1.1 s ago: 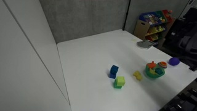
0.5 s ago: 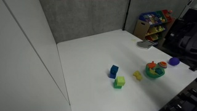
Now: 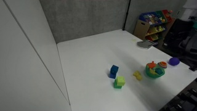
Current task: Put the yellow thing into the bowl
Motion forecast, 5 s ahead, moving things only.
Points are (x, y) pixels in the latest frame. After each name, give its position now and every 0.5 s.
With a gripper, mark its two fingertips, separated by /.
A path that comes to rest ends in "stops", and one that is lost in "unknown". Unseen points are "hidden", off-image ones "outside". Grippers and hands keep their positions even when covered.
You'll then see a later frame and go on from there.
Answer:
yellow toy: (138, 76) (138, 76) (138, 76) (138, 76) (138, 76) (138, 76) (138, 74) (138, 73) (137, 65) (147, 63) (156, 66)
gripper: (176, 46)/(166, 49) (172, 59)/(162, 61) (165, 70)/(155, 72) (157, 75)/(147, 78) (149, 78)/(140, 81) (144, 77)/(136, 80) (142, 76)/(137, 78) (141, 74)/(137, 75) (140, 67)/(136, 68) (150, 63)/(146, 65) (158, 67)/(154, 68)

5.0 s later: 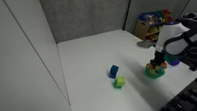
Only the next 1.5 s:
yellow toy: (156, 66) (155, 70) (155, 71) (155, 72)
gripper: (158, 67)/(154, 68) (158, 70)/(154, 72) (159, 70)/(153, 73) (161, 67)/(153, 71)

